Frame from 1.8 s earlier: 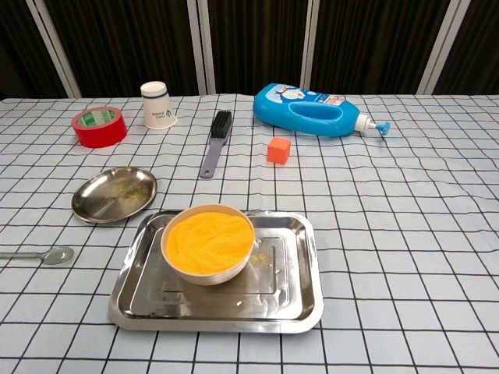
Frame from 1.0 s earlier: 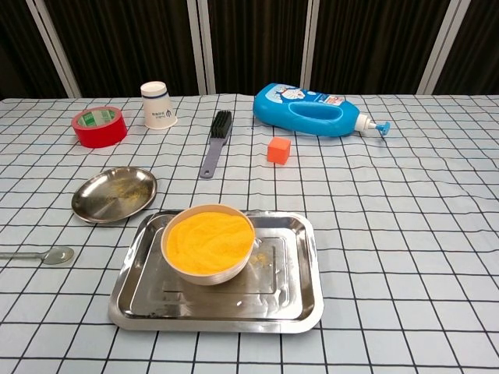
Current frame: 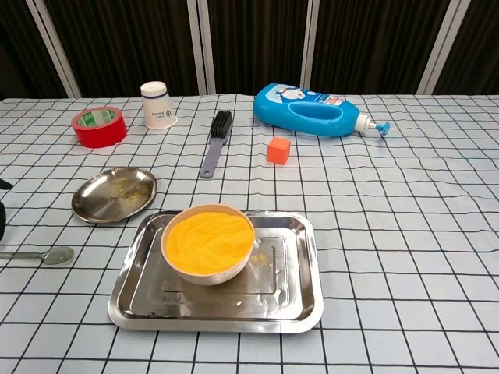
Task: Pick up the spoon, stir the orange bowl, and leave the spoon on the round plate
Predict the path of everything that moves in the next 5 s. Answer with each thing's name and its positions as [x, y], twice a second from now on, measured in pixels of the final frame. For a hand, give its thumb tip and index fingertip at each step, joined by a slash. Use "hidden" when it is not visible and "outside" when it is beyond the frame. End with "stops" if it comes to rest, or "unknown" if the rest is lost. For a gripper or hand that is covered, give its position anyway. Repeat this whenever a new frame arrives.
clear plastic spoon: [36, 256] [36, 256] [35, 256] [33, 253] [49, 222] [101, 194] [158, 201] [185, 218] [196, 225] stops
left robot hand: [0, 254]/[0, 237] [8, 258]/[15, 244] [12, 260]/[18, 248] [16, 258]/[20, 247] [34, 227]/[38, 217] [85, 198]/[89, 187] [140, 202]/[144, 192] [166, 216]/[170, 206] [173, 222]/[183, 201] [144, 204]/[167, 164] [108, 187]/[127, 153]

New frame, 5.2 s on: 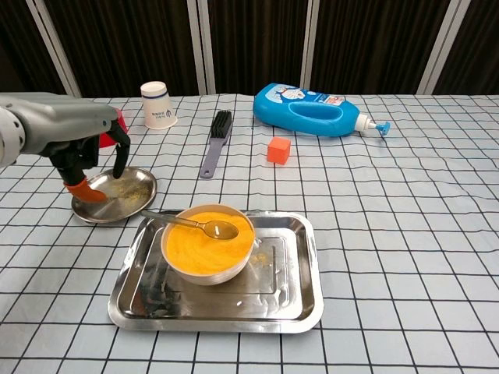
clear plastic spoon: [195, 224] [195, 224] [195, 224] [195, 224] [195, 224] [195, 224] [195, 224] [196, 229] [198, 220] [190, 192] [197, 185]
left robot hand: [105, 198]/[117, 176] [140, 209]/[149, 196] [159, 217]/[167, 204] [168, 222]/[175, 209] [173, 224]/[179, 212] [174, 225]/[179, 214] [174, 225]/[179, 215] [175, 227]/[179, 218] [177, 217]/[181, 208] [170, 182]/[175, 175] [186, 165]/[196, 159]

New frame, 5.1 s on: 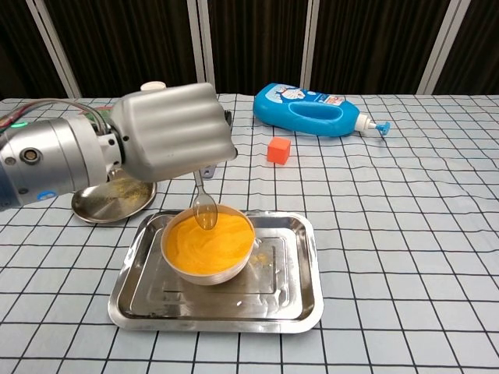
clear plastic spoon: [200, 185] [197, 182] [203, 188] [214, 204] [220, 204] [198, 175] [211, 193] [220, 205] [201, 190] [211, 191] [213, 206]
left robot hand: [191, 162]/[201, 157] [192, 163]/[202, 159] [198, 171]/[208, 167] [210, 187]/[220, 183] [214, 186]/[225, 181] [192, 157]/[203, 153] [205, 176]/[216, 171] [214, 188]/[225, 183] [195, 172]/[206, 168] [207, 173]/[218, 169] [207, 185]/[218, 180]

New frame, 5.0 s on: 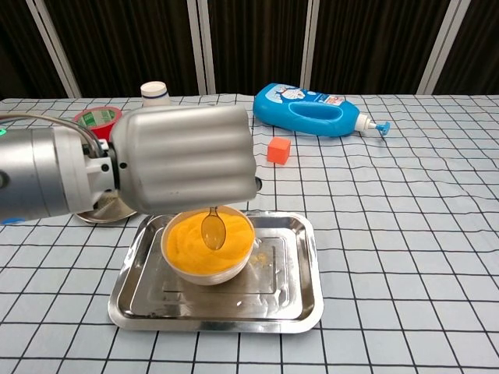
clear plastic spoon: [213, 206] [213, 218] [202, 198] [220, 200] [221, 213] [204, 199] [202, 178] [199, 191] [200, 180] [169, 157] [100, 163]
left robot hand: [207, 185]/[218, 180] [207, 199]/[218, 194] [196, 178]/[207, 173] [213, 178]/[224, 173] [215, 192]/[226, 188] [198, 179]/[208, 175] [199, 160]/[209, 156] [200, 176]/[212, 173] [200, 165]/[211, 162] [155, 135]/[165, 129] [80, 155]/[85, 147]

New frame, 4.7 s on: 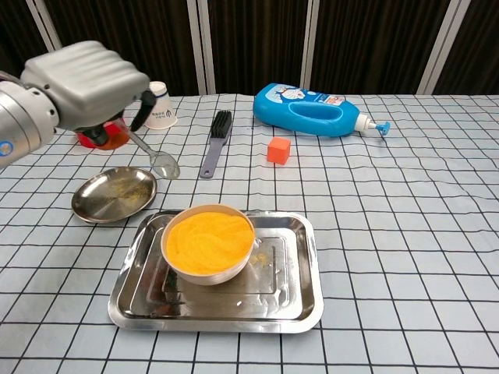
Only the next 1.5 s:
clear plastic spoon: [147, 149] [69, 173] [85, 189] [108, 180]
left robot hand: [128, 136]/[133, 129] [48, 168]/[52, 160] [65, 184]/[67, 176] [67, 190]/[63, 175]

